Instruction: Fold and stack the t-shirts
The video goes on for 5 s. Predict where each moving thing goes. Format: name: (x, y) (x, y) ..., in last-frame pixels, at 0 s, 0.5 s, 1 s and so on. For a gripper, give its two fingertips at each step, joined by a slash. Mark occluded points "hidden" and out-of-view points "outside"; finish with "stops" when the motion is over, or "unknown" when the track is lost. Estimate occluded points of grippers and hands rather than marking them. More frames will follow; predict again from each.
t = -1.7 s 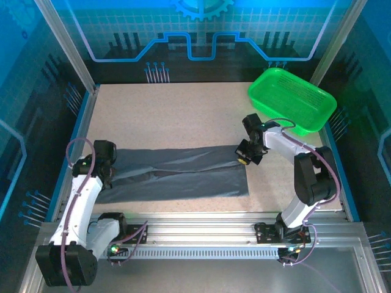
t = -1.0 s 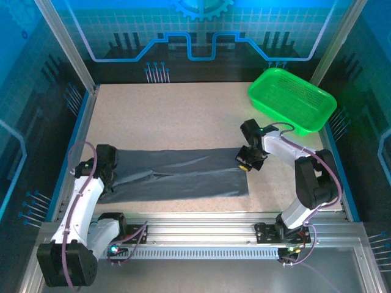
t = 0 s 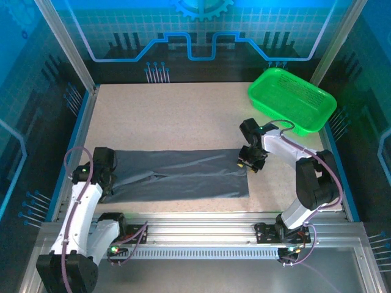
dark grey t-shirt: (170, 175) (170, 175) (171, 175) (172, 173) (173, 170) (180, 154) (183, 147) stops
robot's left gripper: (101, 189)/(101, 189) (106, 189)/(111, 182) (127, 169)/(130, 165) (135, 156)/(138, 152) (139, 165)/(142, 162) (148, 141)/(152, 137) (143, 140)/(151, 136) (146, 150)/(154, 146) (157, 160)/(162, 154) (137, 151)/(145, 146) (138, 155)/(146, 151)
robot's right gripper: (243, 166)/(250, 170) (233, 159)/(238, 161) (235, 157)/(238, 158) (239, 152)/(242, 153) (226, 160)/(231, 162) (233, 133)/(237, 136) (219, 125)/(228, 128) (214, 128)/(223, 131) (213, 127)/(222, 131) (209, 127)/(218, 130) (208, 126)/(217, 129)

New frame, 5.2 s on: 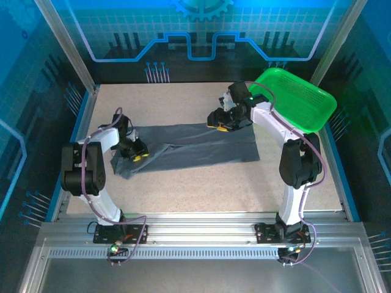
robot's left gripper: (141, 158)/(147, 155) (151, 162)/(152, 162) (146, 162)/(157, 156) (156, 153)/(163, 149) (159, 164)/(166, 160) (120, 165)/(127, 158) (124, 161)/(129, 156) (127, 157)/(127, 157) (122, 142)/(122, 142) (122, 135)/(122, 135) (112, 143)/(118, 137)
robot's right gripper: (208, 126)/(217, 128) (208, 126)/(217, 129) (208, 126)/(216, 129) (209, 131)/(217, 133) (207, 129)/(215, 131) (186, 138)/(194, 139) (186, 138)/(194, 140) (186, 137)/(193, 139) (187, 137)/(195, 138) (190, 139)/(197, 141) (218, 132)/(224, 134)

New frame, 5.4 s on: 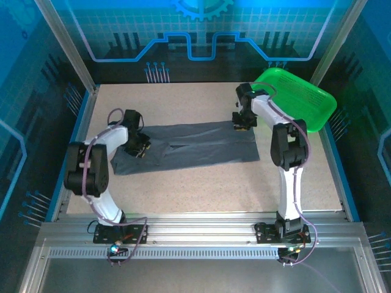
dark grey t-shirt: (183, 147) (192, 143) (201, 143) (200, 142) (200, 142) (198, 143) (193, 145) (190, 142) (191, 129) (190, 124) (190, 123)
robot's left gripper: (143, 153)/(146, 149) (154, 124)/(158, 120) (187, 104)/(191, 99) (179, 118)/(185, 112) (176, 187)/(185, 180) (182, 199)/(191, 191) (183, 197)/(183, 196) (173, 194)/(173, 194) (174, 146)/(174, 146) (172, 129)/(172, 129) (163, 131)/(167, 122)
robot's right gripper: (238, 129)/(240, 129) (237, 158)/(240, 158) (215, 180)/(220, 180) (234, 168)/(243, 171) (236, 185)/(244, 187) (232, 190)/(234, 191) (225, 193)/(225, 193) (217, 190)/(217, 190) (209, 142)/(209, 142) (207, 126)/(207, 126) (213, 115)/(223, 121)

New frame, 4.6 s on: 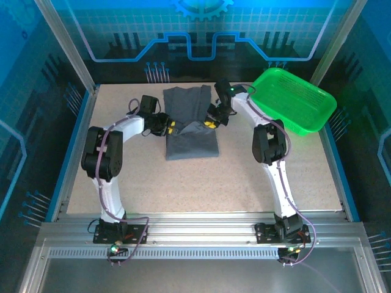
dark grey t-shirt: (190, 123) (190, 123) (190, 123) (189, 123) (187, 126) (186, 134) (185, 131) (185, 127) (185, 127) (185, 127) (169, 120)
robot's left gripper: (172, 129)/(173, 125) (163, 138)/(167, 129) (168, 161)/(172, 152) (171, 156)/(171, 155) (170, 157)/(170, 157) (166, 171)/(166, 170) (161, 130)/(161, 130) (159, 119)/(161, 109) (163, 152)/(167, 141) (189, 155)/(192, 144) (196, 139)/(196, 138)
robot's right gripper: (206, 125)/(208, 126) (217, 118)/(227, 124) (212, 150)/(221, 157) (212, 151)/(212, 151) (213, 150)/(213, 150) (214, 164)/(214, 164) (206, 122)/(206, 122) (205, 108)/(212, 116) (212, 126)/(220, 133) (214, 134)/(222, 141) (219, 131)/(227, 138)

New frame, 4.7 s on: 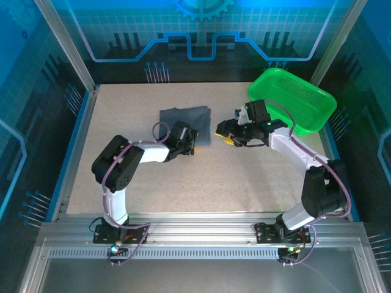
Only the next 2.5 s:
dark grey t-shirt: (185, 127) (158, 115) (135, 106) (122, 101) stops
robot's left gripper: (194, 146)/(196, 135) (185, 134)/(185, 133) (136, 111)/(136, 110) (129, 116)/(132, 109) (122, 96)/(135, 79) (108, 160)/(131, 152)
robot's right gripper: (216, 133)/(223, 139) (222, 122)/(230, 129) (223, 124)/(232, 131) (223, 124)/(233, 131) (239, 109)/(258, 119) (268, 152)/(291, 154)

